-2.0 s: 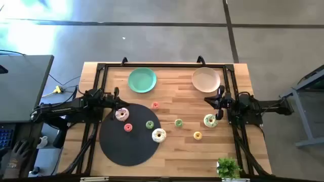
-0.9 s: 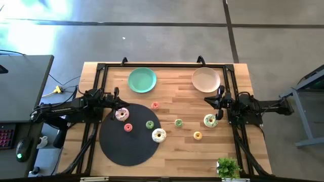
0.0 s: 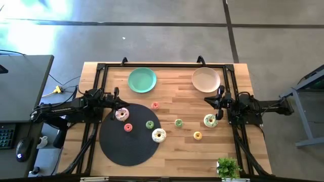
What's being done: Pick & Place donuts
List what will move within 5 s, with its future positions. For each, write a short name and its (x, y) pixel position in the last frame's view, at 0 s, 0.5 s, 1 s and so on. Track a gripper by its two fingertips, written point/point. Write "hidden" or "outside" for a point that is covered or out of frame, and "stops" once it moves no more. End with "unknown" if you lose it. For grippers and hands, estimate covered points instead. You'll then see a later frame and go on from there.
robot's left gripper: (130, 105)/(130, 105) (130, 105)/(130, 105) (130, 105)/(130, 105) (130, 105)/(130, 105) (130, 105)/(130, 105) (130, 105)/(130, 105) (130, 102)/(130, 102) (129, 94)/(129, 94) (128, 93)/(128, 93) (128, 92)/(128, 95) (128, 92)/(128, 96)
robot's right gripper: (204, 99)/(204, 98) (204, 99)/(204, 98) (204, 99)/(204, 98) (204, 99)/(204, 98) (206, 97)/(206, 96) (210, 92)/(210, 91) (207, 92)/(208, 88) (196, 97)/(197, 91) (195, 91)/(197, 86) (193, 95)/(195, 90) (192, 97)/(194, 91)

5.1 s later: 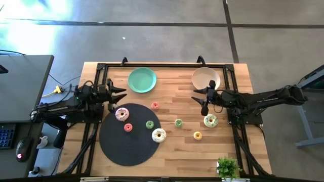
large pink donut: (122, 114) (122, 114) (122, 114) (122, 114) (122, 114) (122, 114) (122, 114) (122, 114) (122, 114) (124, 113) (128, 106)
robot's left gripper: (127, 90)/(127, 94) (124, 95)/(124, 99) (128, 102)/(128, 105) (127, 106)/(128, 111) (128, 104)/(130, 109) (122, 102)/(123, 107) (120, 107)/(121, 112) (123, 107)/(124, 112) (122, 107)/(124, 112) (122, 110)/(123, 113) (134, 103)/(134, 103)

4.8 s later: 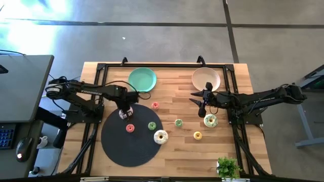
large pink donut: (126, 112) (132, 97) (137, 83) (139, 76) stops
large white donut: (161, 137) (161, 137) (161, 137) (161, 137) (161, 137) (161, 137) (161, 137) (161, 137) (161, 135) (162, 131) (162, 120)
robot's left gripper: (127, 109)/(127, 109) (142, 84)/(142, 84) (138, 74)/(138, 74) (136, 73)/(138, 75) (134, 70)/(136, 72) (142, 77)/(144, 79) (160, 117)/(159, 120) (163, 131)/(162, 135) (161, 127)/(161, 134) (160, 128)/(161, 133) (165, 119)/(165, 120)
robot's right gripper: (189, 99)/(190, 94) (189, 99)/(190, 94) (189, 99)/(190, 94) (189, 99)/(190, 94) (188, 105)/(188, 101) (181, 111)/(180, 106) (181, 107)/(181, 103) (185, 105)/(185, 101) stops

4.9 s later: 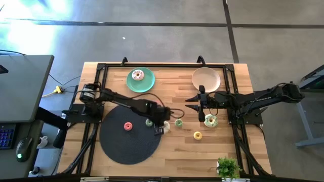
large white donut: (163, 127) (158, 92) (145, 74) stops
large green striped donut: (211, 120) (211, 120) (211, 120) (211, 120) (211, 120) (211, 120) (211, 120) (211, 120) (211, 120) (209, 120) (200, 117)
robot's left gripper: (163, 124)/(164, 124) (157, 88)/(157, 89) (145, 72)/(145, 73) (145, 75)/(147, 77) (142, 70)/(145, 74) (141, 71)/(144, 75) (145, 71)/(146, 77) (151, 93)/(151, 100) stops
robot's right gripper: (185, 105)/(185, 101) (185, 106)/(185, 102) (185, 106)/(185, 102) (185, 105)/(185, 102) (185, 105)/(185, 102) (185, 105)/(185, 101) (186, 110)/(186, 106) (199, 111)/(200, 107) (212, 119)/(214, 113) (212, 120)/(213, 114) (211, 121)/(213, 118)

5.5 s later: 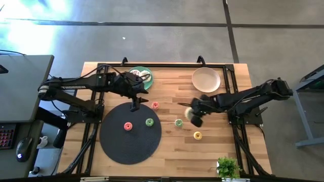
large green striped donut: (191, 114) (152, 97) (137, 84) stops
robot's left gripper: (148, 93)/(148, 100) (136, 77)/(138, 85) (135, 78)/(136, 86) (135, 80)/(136, 87) (135, 80)/(136, 88) (135, 81)/(136, 89) (123, 78)/(127, 84) (126, 79)/(130, 83) (132, 82)/(136, 85) (128, 80)/(132, 82) (126, 80)/(130, 82)
robot's right gripper: (191, 112)/(191, 112) (150, 93)/(150, 92) (139, 81)/(139, 80) (141, 78)/(142, 77) (139, 80)/(141, 78) (139, 82)/(142, 78) (139, 83)/(141, 79) (138, 83)/(141, 79) (138, 82)/(141, 79) (139, 84)/(141, 81) (141, 86)/(144, 83)

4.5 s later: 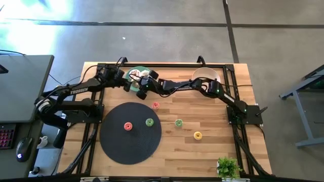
robot's left gripper: (128, 80)/(132, 82) (126, 80)/(130, 82) (124, 77)/(129, 79) (125, 76)/(129, 78) (127, 75)/(131, 77) (135, 87)/(136, 92) (133, 91)/(135, 96) (132, 77)/(135, 81) (137, 75)/(139, 80) (141, 85)/(142, 91) (141, 84)/(142, 89)
robot's right gripper: (139, 84)/(141, 81) (141, 86)/(144, 83) (141, 77)/(143, 74) (138, 98)/(139, 94) (138, 95)/(138, 95) (140, 92)/(140, 92) (142, 89)/(142, 88) (150, 86)/(150, 86) (167, 91)/(167, 91) (180, 105)/(180, 105) (175, 116)/(175, 115)

